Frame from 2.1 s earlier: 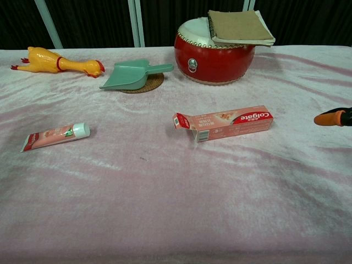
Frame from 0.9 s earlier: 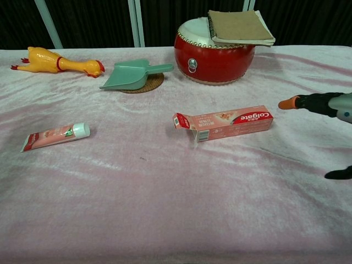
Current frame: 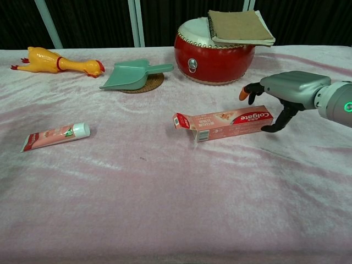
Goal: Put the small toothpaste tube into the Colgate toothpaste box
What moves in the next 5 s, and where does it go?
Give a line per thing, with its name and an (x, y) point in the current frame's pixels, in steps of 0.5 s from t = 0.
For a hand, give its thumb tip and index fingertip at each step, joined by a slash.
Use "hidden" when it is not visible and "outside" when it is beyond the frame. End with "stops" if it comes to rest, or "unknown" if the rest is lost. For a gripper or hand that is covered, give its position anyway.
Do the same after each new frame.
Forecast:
pink Colgate toothpaste box: (230, 124) (230, 124) (232, 127) (235, 122) (244, 104) (251, 98) (253, 100) (256, 101) (258, 101) (257, 96) (253, 84)
small pink toothpaste tube: (57, 136) (57, 136) (57, 136) (57, 136) (57, 136) (57, 136) (57, 136) (57, 137) (62, 130) (81, 93) (112, 47)
left robot hand: outside outside outside outside outside outside (43, 146)/(54, 127) (47, 147)/(57, 130) (53, 138)/(62, 125) (70, 97)/(80, 86) (100, 49)/(113, 39)
right robot hand: (262, 129)/(241, 99) (251, 136)/(235, 113) (248, 134)/(236, 115) (249, 129)/(239, 110) (259, 114)/(250, 92) (266, 108)/(257, 86) (268, 110)/(258, 87) (271, 110)/(261, 88) (272, 110)/(263, 89) (271, 106)/(263, 83) (267, 97)/(261, 73)

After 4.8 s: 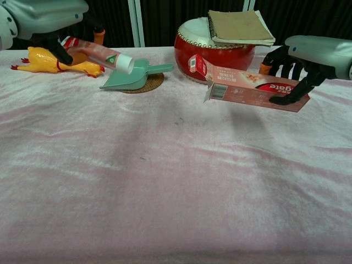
pink Colgate toothpaste box: (255, 88) (250, 78) (240, 76) (235, 74) (230, 73) (232, 63) (239, 44) (252, 34) (274, 71) (285, 102) (262, 117)
small pink toothpaste tube: (97, 54) (134, 37) (153, 34) (166, 33) (181, 35) hidden hidden hidden hidden hidden hidden
left robot hand: (85, 57)/(98, 46) (121, 36)/(135, 27) (139, 34)/(153, 24) (153, 32)/(167, 22) (167, 30)/(183, 21) (193, 15)/(208, 10) outside outside (100, 0)/(118, 0) outside outside
right robot hand: (270, 100)/(262, 76) (263, 93)/(260, 69) (252, 91)/(252, 68) (247, 89)/(247, 65) (241, 88)/(243, 65) (235, 74)/(240, 52) (235, 50)/(246, 29) (247, 39)/(259, 18) (270, 78)/(278, 55) (281, 110)/(285, 86) (278, 126)/(273, 80)

